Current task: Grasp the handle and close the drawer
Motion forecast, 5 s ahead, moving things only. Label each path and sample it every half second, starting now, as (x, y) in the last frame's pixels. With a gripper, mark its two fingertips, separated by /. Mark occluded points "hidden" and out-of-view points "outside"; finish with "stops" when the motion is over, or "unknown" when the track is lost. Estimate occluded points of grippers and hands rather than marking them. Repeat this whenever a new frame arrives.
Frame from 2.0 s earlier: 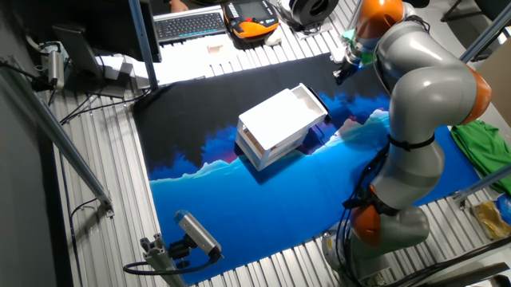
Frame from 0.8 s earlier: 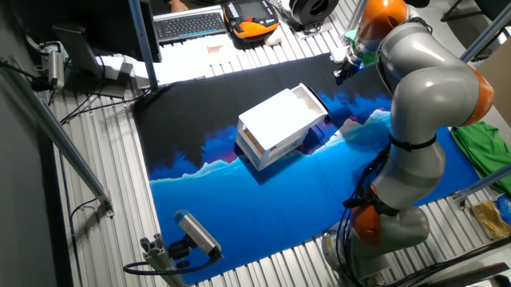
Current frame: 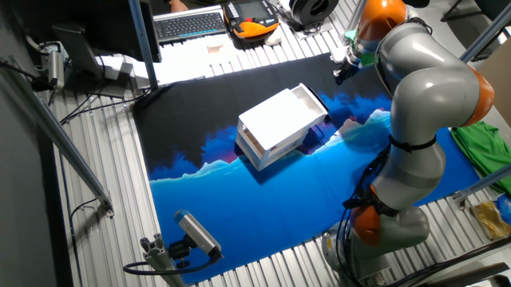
gripper: (337, 82)/(337, 82) (337, 82)/(337, 82) (337, 82)/(337, 82) (337, 82)/(337, 82) (337, 81)/(337, 81) (336, 82)/(336, 82) (336, 83)/(336, 83) (334, 83)/(334, 83) (331, 85)/(331, 85) (330, 85)/(330, 85) (327, 85)/(327, 85)

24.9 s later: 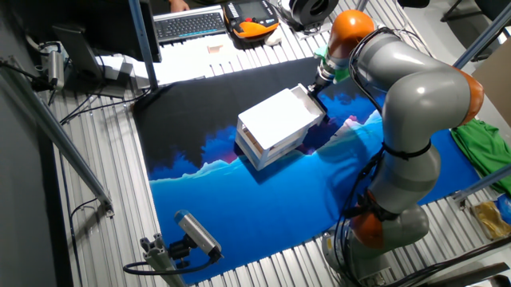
white drawer with black handle: (289, 114) (288, 114) (287, 114) (284, 115) (281, 115) (278, 116) (275, 117) (273, 117) (271, 118) stops
gripper: (311, 94)/(312, 94) (311, 94)/(312, 93) (309, 94)/(310, 93) (307, 93)/(308, 93) (305, 94)/(306, 93) (301, 95)/(302, 94) (298, 96)/(299, 95) (297, 97)/(298, 96) (293, 98)/(294, 97) stops

